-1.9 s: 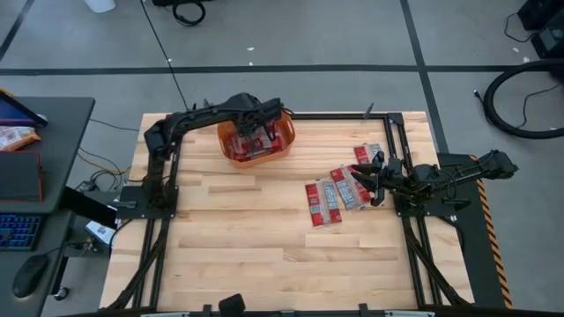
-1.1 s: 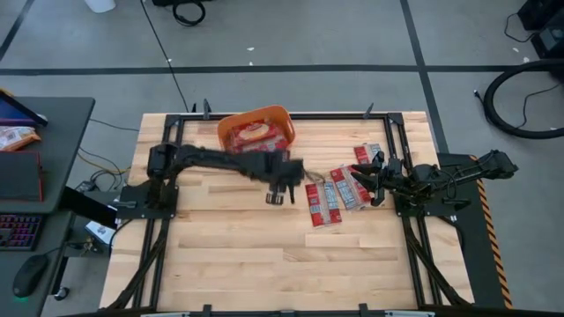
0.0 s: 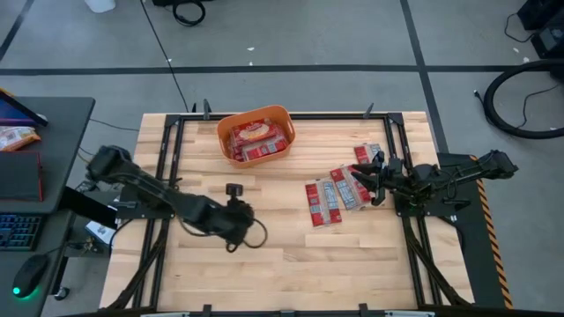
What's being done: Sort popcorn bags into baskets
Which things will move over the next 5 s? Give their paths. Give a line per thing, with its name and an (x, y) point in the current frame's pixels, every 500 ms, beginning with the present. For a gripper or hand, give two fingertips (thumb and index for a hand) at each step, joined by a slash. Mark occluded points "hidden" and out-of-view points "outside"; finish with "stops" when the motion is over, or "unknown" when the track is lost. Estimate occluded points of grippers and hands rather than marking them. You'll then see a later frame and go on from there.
red popcorn bag: (323, 203) (323, 203) (323, 203) (323, 203) (323, 203) (323, 203) (322, 203) (322, 203) (315, 200) (307, 195) (302, 191)
robot's left gripper: (251, 207)/(251, 211) (241, 198)/(241, 201) (227, 186)/(227, 189) (214, 176)/(215, 179) (216, 177)/(217, 180) (209, 172)/(209, 175) stops
robot's right gripper: (351, 172)/(351, 166) (360, 162)/(360, 156) (355, 167)/(354, 161) (335, 163)/(338, 156) (323, 179)/(326, 174) (324, 197)/(329, 192) (332, 203)/(338, 197) (328, 201)/(335, 197) (327, 197)/(327, 197) (307, 182)/(307, 182) (299, 188)/(300, 186)

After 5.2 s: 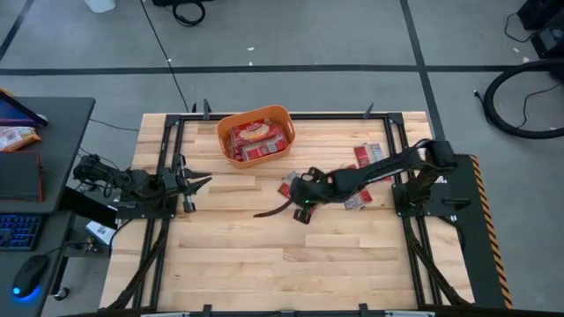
red popcorn bag: (300, 191) (300, 191) (300, 191) (300, 189) (288, 181) (265, 160) (255, 131) (255, 126) (257, 128) stops
robot's right gripper: (295, 199)/(296, 196) (291, 206)/(294, 194) (296, 205)/(299, 195) (301, 202)/(301, 201) (292, 192)/(292, 192) (269, 165)/(269, 165) (256, 132)/(256, 131) (270, 138)/(271, 130) (305, 170)/(309, 162) (339, 186)/(345, 180) (338, 193)/(344, 187)

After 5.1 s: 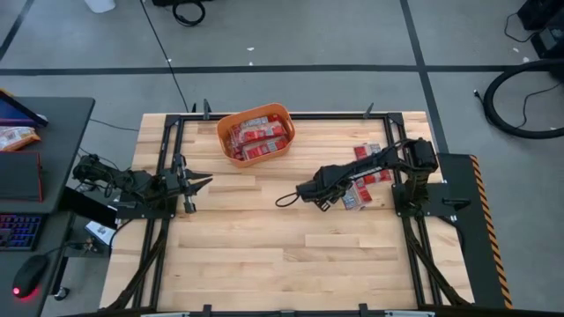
red popcorn bag: (351, 187) (351, 187) (358, 186) (358, 186) (340, 187) (317, 185) hidden (303, 202) (302, 200) (302, 198) (299, 194)
robot's right gripper: (337, 193)/(343, 188) (338, 193)/(344, 187) (348, 192)/(354, 187) (350, 192)/(351, 192) (336, 190)/(336, 190) (319, 184)/(319, 184) (309, 177)/(309, 177) (293, 192)/(295, 189) (301, 201)/(306, 194) (300, 198)/(304, 191) (302, 195)/(303, 194)

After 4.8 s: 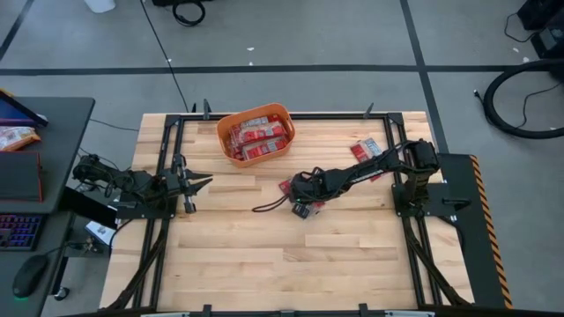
red popcorn bag: (301, 197) (294, 187) (284, 176) (258, 137) (255, 128) (256, 129) (258, 128) stops
robot's right gripper: (302, 195)/(303, 194) (298, 190)/(298, 190) (289, 177)/(289, 177) (268, 142)/(268, 142) (255, 126)/(255, 126) (259, 122)/(258, 117) (283, 122)/(284, 113) (333, 141)/(337, 134) (355, 151)/(361, 146) (365, 162)/(371, 158) (361, 165)/(366, 161)

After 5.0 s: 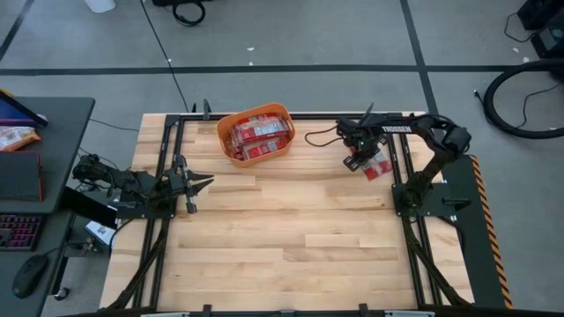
red popcorn bag: (371, 159) (367, 163) (364, 163) (361, 162) (357, 161) (352, 159) (346, 157) (326, 161) (322, 163) stops
robot's right gripper: (361, 165)/(366, 161) (359, 169)/(359, 168) (346, 162)/(346, 162) (350, 170)/(354, 164) (351, 170)/(355, 166) (355, 167)/(355, 167) (339, 162)/(339, 162) (327, 148)/(327, 148) (312, 147)/(313, 145) (328, 176)/(329, 169) (338, 178)/(338, 166)

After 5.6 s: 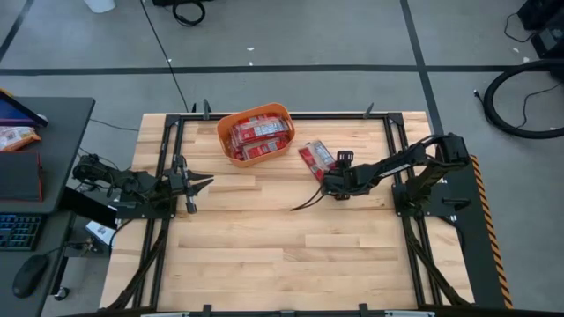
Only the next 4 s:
red popcorn bag: (320, 161) (317, 160) (313, 161) (296, 158) (271, 148) (263, 138) (254, 132) (245, 132) (251, 127)
human hand: outside outside outside outside outside outside outside (267, 313)/(264, 302) (301, 309)/(295, 288)
robot's right gripper: (336, 175)/(337, 164) (333, 171)/(333, 171) (318, 160)/(318, 159) (290, 146)/(290, 146) (262, 135)/(262, 135) (263, 118)/(263, 118) (237, 116)/(237, 116) (234, 105)/(235, 105) (262, 105)/(262, 105)

